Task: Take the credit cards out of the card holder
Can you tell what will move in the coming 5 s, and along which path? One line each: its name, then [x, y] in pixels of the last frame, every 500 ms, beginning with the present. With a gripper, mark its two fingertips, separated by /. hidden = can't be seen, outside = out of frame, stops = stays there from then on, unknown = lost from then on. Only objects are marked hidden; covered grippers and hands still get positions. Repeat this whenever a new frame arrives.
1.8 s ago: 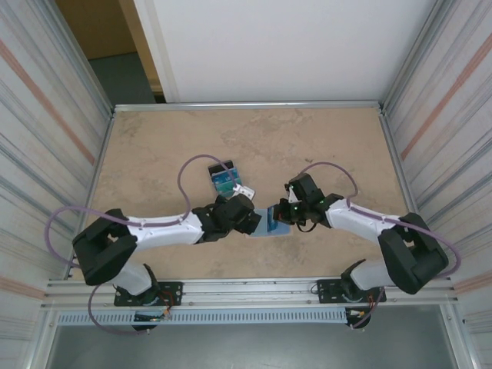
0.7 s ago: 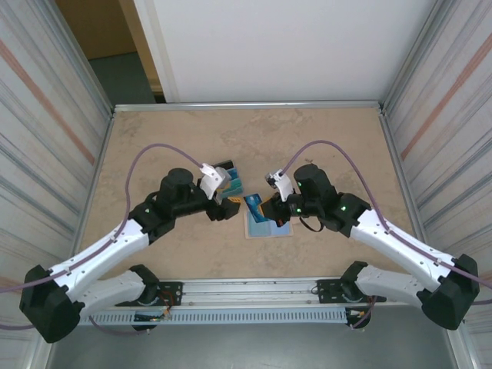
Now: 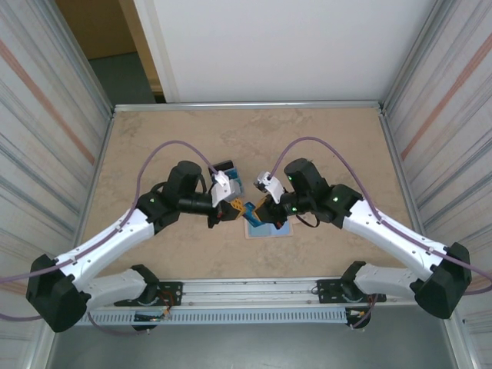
blue credit card: [251, 214] [245, 199] [236, 188] [235, 178] [239, 179] [241, 181] [245, 193] [248, 203] [241, 194] [224, 174] [224, 166]
robot's left gripper: [245, 210]/[245, 211] [237, 199]/[238, 199] [228, 190]/[229, 190] [227, 180]/[228, 181] [230, 182]/[230, 182] [221, 179]/[232, 191] [232, 181]/[241, 199] [245, 201]/[245, 202] [238, 194]/[238, 195] [219, 173]/[219, 174] [221, 166]/[222, 166]
robot's right gripper: [252, 212]/[253, 212] [257, 205]/[273, 184] [280, 181]/[303, 174] [257, 185]/[265, 180] [243, 184]/[245, 181] [245, 185]/[245, 185] [248, 202]/[249, 202] [252, 207]/[252, 207] [255, 210]/[269, 188] [272, 192]/[294, 177] [279, 187]/[303, 178]

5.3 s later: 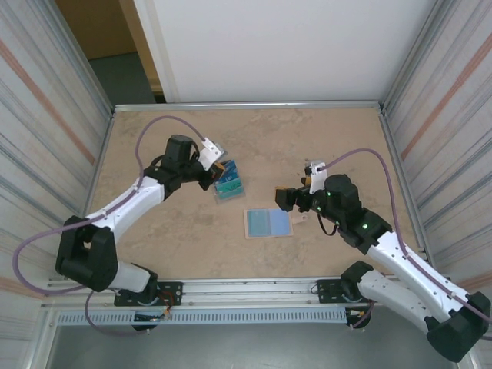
robot's left gripper: [223, 168]/[224, 169] [226, 171]/[226, 172] [225, 173]/[225, 173] [226, 172]/[226, 173] [223, 171]/[225, 175] [215, 158]/[225, 172] [199, 177]/[221, 193] [181, 195]/[208, 199] [175, 199]/[202, 200] stops
robot's right gripper: [277, 187]/[301, 179] [278, 188]/[303, 182] [282, 187]/[306, 181] [282, 187]/[307, 181] [282, 188]/[307, 182] [273, 194]/[299, 188] [262, 206]/[289, 199] [248, 223]/[270, 215] [249, 227]/[265, 221] stops

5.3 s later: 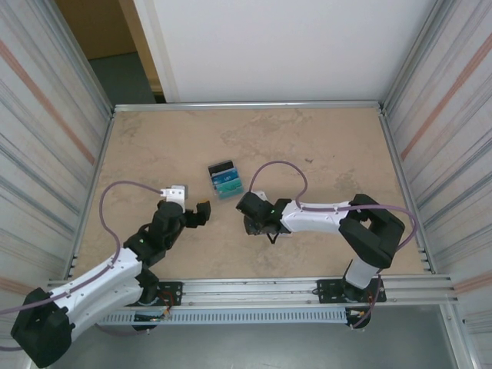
green credit card: hidden [256, 223] [251, 230] stops
beige card holder with clear sleeves: [268, 223] [268, 223] [262, 230] stops
robot's left gripper: [178, 199]/[205, 201] [185, 197]/[212, 202] [184, 194]/[212, 199] [184, 190]/[212, 195] [189, 190]/[217, 197] [208, 201]/[234, 213] [214, 212]/[238, 223] [213, 216]/[238, 227] stops
robot's right gripper: [251, 224]/[261, 221] [257, 226]/[263, 224] [249, 237]/[254, 235] [259, 228]/[266, 225] [281, 217]/[289, 217] [281, 213]/[291, 214] [269, 218]/[276, 219] [262, 225]/[266, 226] [256, 228]/[260, 229] stops

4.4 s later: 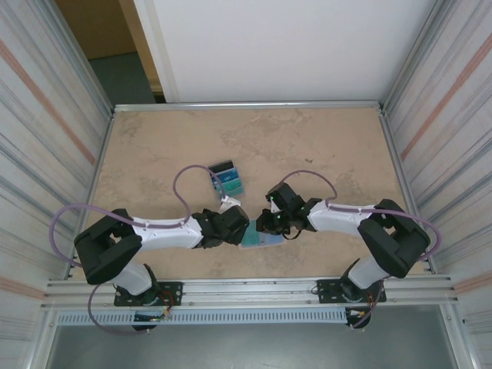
robot's left gripper: [213, 217]/[238, 228] [213, 217]/[238, 228] [213, 217]/[238, 228] [213, 218]/[237, 229] [213, 218]/[238, 229] [213, 218]/[238, 229] [213, 218]/[238, 229] [214, 217]/[238, 229] [213, 217]/[237, 228] [218, 209]/[242, 223] [224, 210]/[247, 224]

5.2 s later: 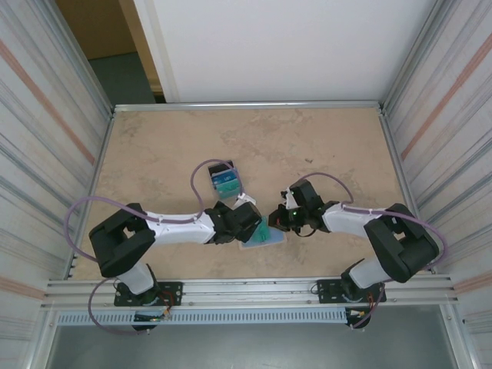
green credit card: [260, 230] [259, 229] [259, 229] [266, 226] [274, 220] [271, 211] [255, 215] [251, 220] [250, 221] [243, 208] [235, 191]
robot's left gripper: [225, 210]/[248, 225] [226, 210]/[248, 225] [226, 210]/[248, 225] [225, 210]/[248, 225] [221, 203]/[246, 217] [214, 187]/[241, 200] [229, 190]/[243, 211] [241, 207]/[244, 222] [246, 219]/[246, 220] [240, 209]/[240, 210] [229, 192]/[229, 193]
robot's right gripper: [267, 223]/[268, 223] [266, 220]/[268, 221] [260, 222]/[262, 223] [268, 223]/[268, 223] [277, 217]/[277, 217] [272, 206]/[273, 206] [255, 210]/[255, 210] [251, 217]/[251, 217] [250, 218]/[250, 218] [256, 211]/[265, 199] [257, 194]/[268, 187]

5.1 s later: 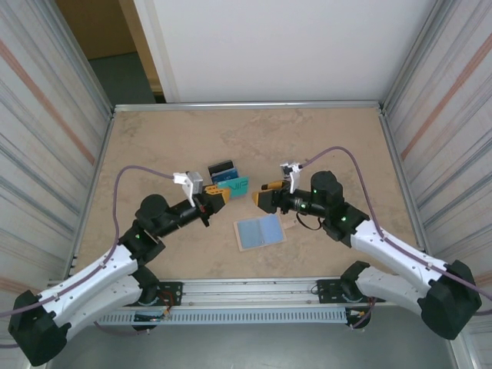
green credit card: [233, 187] [234, 185] [238, 191] [244, 203] [247, 213] [247, 214] [243, 206] [231, 188] [229, 183] stops
robot's left gripper: [228, 189]/[229, 190] [230, 188]/[230, 188] [231, 187]/[233, 190] [221, 179]/[232, 195] [241, 198]/[246, 214] [246, 209]/[247, 213] [239, 199]/[239, 199] [228, 182]/[229, 183] [229, 177]/[229, 178] [230, 180]/[230, 180] [230, 181]/[231, 182]
robot's right gripper: [253, 193]/[262, 187] [244, 190]/[249, 183] [242, 186]/[242, 186] [249, 199]/[250, 199] [251, 212]/[251, 212] [251, 214]/[251, 214] [253, 211]/[263, 198] [265, 195]/[289, 182] [281, 181]/[308, 176] stops

